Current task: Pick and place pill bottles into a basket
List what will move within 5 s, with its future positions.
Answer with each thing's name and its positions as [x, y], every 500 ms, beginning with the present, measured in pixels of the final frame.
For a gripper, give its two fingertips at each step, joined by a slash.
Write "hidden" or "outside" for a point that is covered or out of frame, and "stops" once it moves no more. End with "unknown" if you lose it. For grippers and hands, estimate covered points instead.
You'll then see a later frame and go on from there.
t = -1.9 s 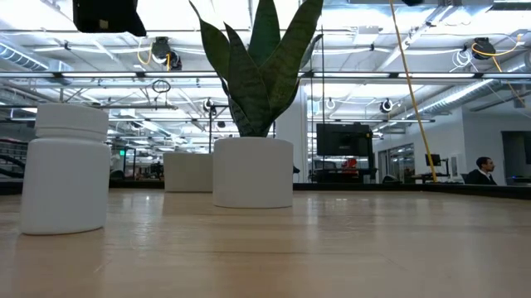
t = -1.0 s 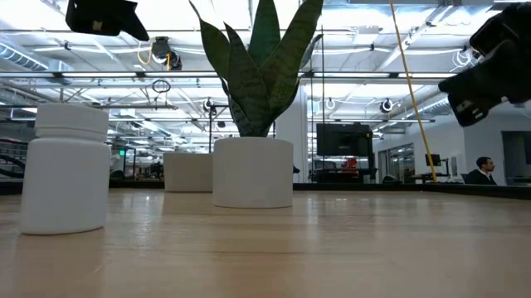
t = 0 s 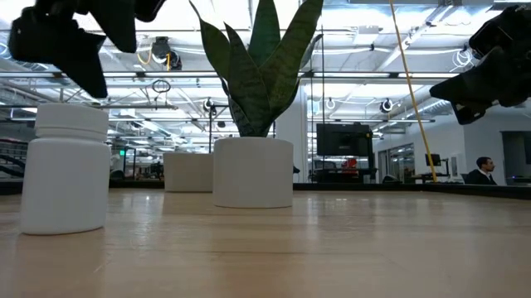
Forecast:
white pill bottle: [66, 169] [66, 169] [64, 167] [75, 173] [128, 194] [161, 195] [113, 192] [65, 190] [12, 147] hidden hidden
robot's left gripper: [108, 94]/[133, 53] [82, 110]/[109, 69] [82, 121]/[107, 80] [54, 155]/[74, 118] [52, 154]/[74, 121] [120, 153]/[174, 122] [143, 213]/[201, 185] [77, 220]/[97, 218] outside outside outside

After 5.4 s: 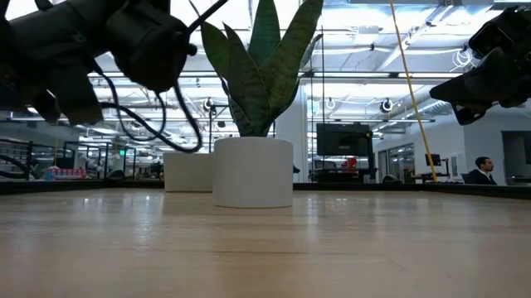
robot's right gripper: [441, 99]/[441, 99] [441, 99]/[441, 99] [441, 100]/[441, 100] [441, 100]/[441, 100] [435, 93]/[435, 93] [424, 16]/[424, 16] outside outside outside outside outside

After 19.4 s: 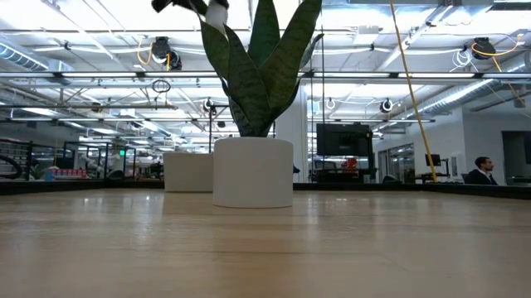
white pill bottle: [217, 17] [211, 89] hidden hidden hidden hidden hidden hidden hidden hidden hidden
robot's left gripper: [218, 15]/[227, 5] [215, 98]/[225, 93] [216, 127]/[225, 123] [226, 149]/[235, 147] [227, 158]/[238, 156] [223, 155]/[239, 151] [223, 100]/[235, 89] [205, 24]/[205, 20] outside outside [111, 17]/[102, 8]
robot's right gripper: outside outside outside outside outside outside outside outside outside/[445, 4] outside/[455, 3] [466, 18]/[460, 25]

